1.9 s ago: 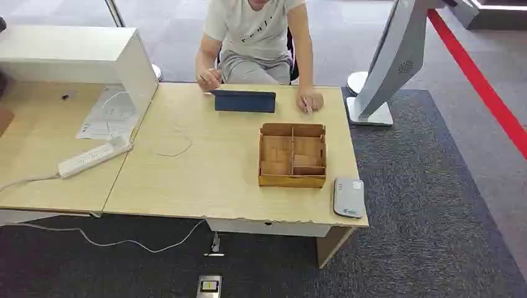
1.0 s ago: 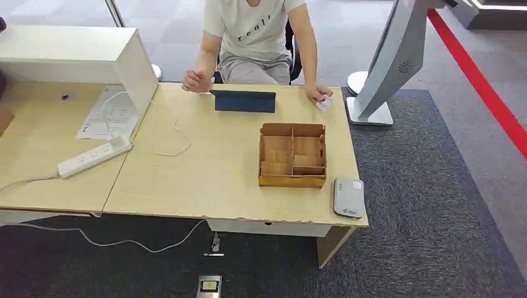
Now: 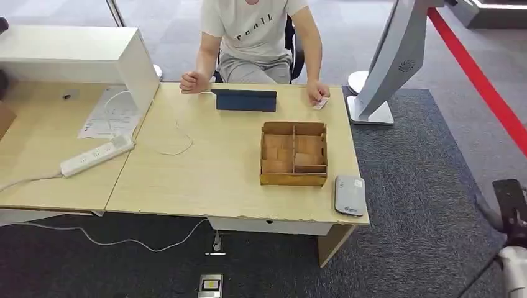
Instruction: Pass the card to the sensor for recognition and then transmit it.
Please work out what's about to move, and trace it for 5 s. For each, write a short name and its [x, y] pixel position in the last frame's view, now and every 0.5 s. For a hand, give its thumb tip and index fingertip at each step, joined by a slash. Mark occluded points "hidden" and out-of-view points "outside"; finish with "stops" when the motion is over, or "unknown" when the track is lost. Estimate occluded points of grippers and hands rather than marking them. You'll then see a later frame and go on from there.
white ID card: [320, 103] [328, 97] [368, 86] [391, 109] [393, 112] [394, 116] [391, 129] [383, 150] [376, 170] [376, 181] [380, 185]
robot hand: [477, 195]/[525, 175] [433, 134]/[474, 101] [400, 102]/[420, 68] [384, 114]/[401, 69] [387, 114]/[398, 83] [390, 114]/[396, 96] [387, 126]/[390, 114] [379, 147]/[383, 135] [371, 169]/[375, 156] [371, 179]/[374, 166] [375, 183]/[379, 170]
human hand on the right: [315, 103]/[321, 100] [324, 97]/[329, 95] [369, 83]/[373, 87] [388, 99]/[395, 99] [362, 93]/[363, 96] [335, 87]/[332, 93] [319, 88]/[316, 95] [309, 94]/[310, 100] [300, 100]/[304, 104] [296, 103]/[301, 106] [296, 103]/[301, 106]

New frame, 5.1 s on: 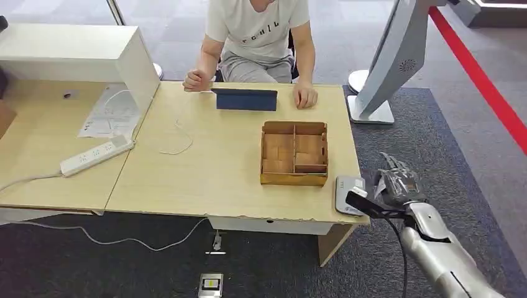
white ID card: [381, 186] [374, 185] [370, 192] [368, 176] [346, 123] [320, 104] [321, 107] [318, 107] [300, 95] [296, 94] hidden
robot hand: [376, 184]/[380, 171] [369, 183]/[373, 170] [365, 190]/[368, 178] [362, 173]/[367, 161] [340, 121]/[344, 108] [313, 102]/[315, 89] [317, 108]/[319, 94] [320, 115]/[323, 97] [332, 126]/[343, 85] outside outside
human hand on the right: [296, 103]/[301, 106] [296, 103]/[301, 106] [296, 103]/[301, 106] [296, 103]/[301, 106] [296, 97]/[300, 101] [294, 81]/[300, 87] [301, 104]/[315, 112] [303, 99]/[315, 108] [295, 89]/[302, 94] [292, 88]/[299, 100] [293, 91]/[300, 104]

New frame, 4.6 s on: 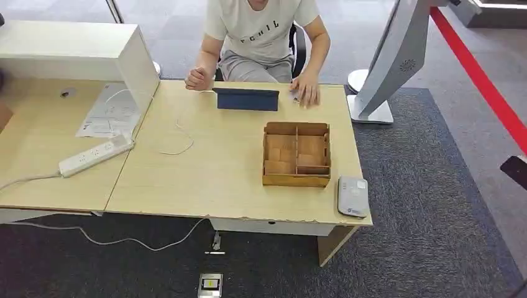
robot hand: outside outside [424, 178]/[436, 136] [349, 198]/[368, 144] [331, 199]/[338, 147] [313, 194]/[310, 146] [298, 195]/[292, 149] [298, 198]/[292, 154] [302, 201]/[296, 157] [309, 199]/[302, 156] [316, 197]/[309, 154]
human hand on the right: [291, 88]/[299, 102] [294, 92]/[300, 104] stops

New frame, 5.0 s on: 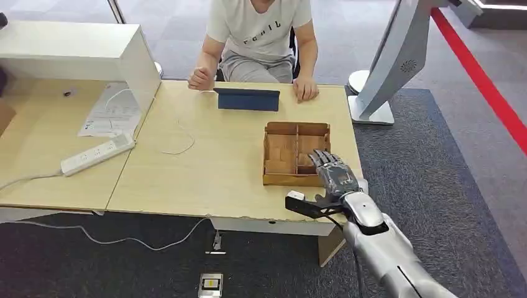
robot hand: [316, 197]/[309, 154] [315, 189]/[310, 157] [314, 182]/[310, 161] [313, 175]/[311, 164] [313, 177]/[312, 166] [314, 179]/[313, 169] [314, 185]/[314, 176] [310, 185]/[307, 169] [303, 198]/[301, 151] [302, 198]/[302, 151] [310, 197]/[304, 152]

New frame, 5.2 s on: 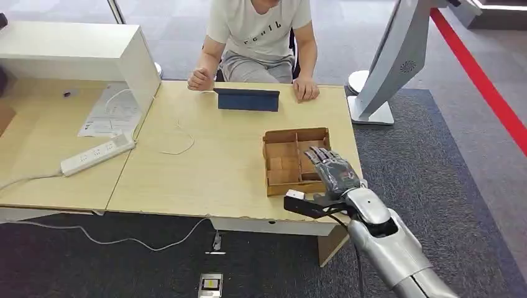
thin pale card: hidden hidden hidden hidden hidden [326, 183] [326, 183] [325, 179] [321, 173] [319, 184] [319, 187]
robot hand: [315, 196]/[306, 152] [319, 196]/[310, 153] [323, 197]/[314, 154] [328, 197]/[319, 156] [329, 197]/[320, 160] [328, 186]/[324, 170] [328, 184]/[326, 173] [326, 178]/[326, 167] [320, 167]/[321, 156] [315, 158]/[317, 147] [299, 110]/[301, 99]
human hand on the right: [295, 95]/[300, 101] [295, 95]/[300, 101] [295, 95]/[300, 101] [295, 95]/[300, 101] [295, 95]/[300, 101] [295, 95]/[300, 101] [295, 95]/[300, 101] [295, 95]/[300, 101] [295, 95]/[300, 101] [299, 89]/[303, 95] [295, 78]/[297, 85]

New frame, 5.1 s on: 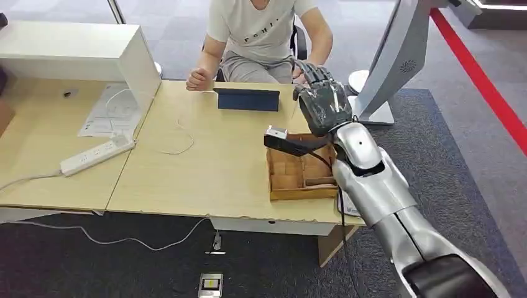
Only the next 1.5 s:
robot hand: [296, 99]/[297, 87] [298, 115]/[300, 92] [301, 131]/[303, 96] [303, 144]/[305, 100]
human hand on the right: [294, 76]/[296, 82] [297, 78]/[299, 86] [300, 80]/[303, 91] [303, 82]/[306, 94]

